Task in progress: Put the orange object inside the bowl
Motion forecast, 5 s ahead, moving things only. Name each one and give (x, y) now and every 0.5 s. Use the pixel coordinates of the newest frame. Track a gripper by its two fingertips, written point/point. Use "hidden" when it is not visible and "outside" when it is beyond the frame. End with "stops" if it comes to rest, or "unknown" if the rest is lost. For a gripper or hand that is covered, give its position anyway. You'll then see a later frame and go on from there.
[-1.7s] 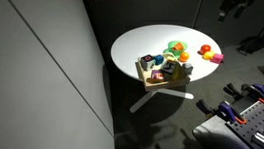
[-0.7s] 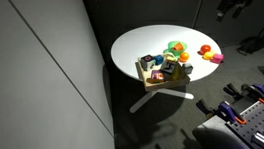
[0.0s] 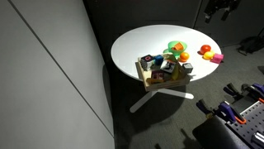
gripper: (223, 21)/(208, 23) (214, 30)/(200, 32) (209, 36)/(196, 39) (209, 38)/(196, 40) (208, 39)/(196, 41) (204, 43)/(192, 45) (199, 48)/(188, 50) (195, 49)/(184, 51) (191, 50)/(181, 51) (189, 51)/(179, 53) (190, 53)/(180, 55)

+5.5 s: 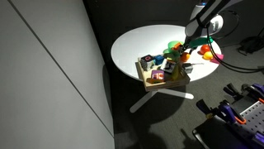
orange fruit: (185, 56) (186, 55) (189, 48) (188, 42) (183, 42) (181, 43) (180, 45) (182, 46) (185, 47) (187, 46) (187, 45)
gripper: (189, 54)/(181, 56) (190, 53)/(182, 55) (194, 46)/(186, 47) (193, 40)/(185, 41) (188, 40)/(180, 41) (183, 42)/(175, 43) (184, 43)/(176, 44) (186, 45)/(178, 46) (190, 45)/(181, 46) (193, 45)/(184, 47) (193, 44)/(184, 45)

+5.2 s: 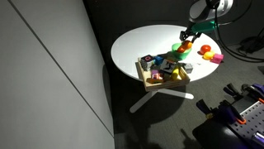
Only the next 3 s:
gripper: (192, 43)/(183, 44) (190, 44)/(181, 46) (191, 45)/(180, 46) (193, 41)/(182, 42) (197, 37)/(186, 40) (203, 33)/(191, 36) (205, 30)/(193, 33)

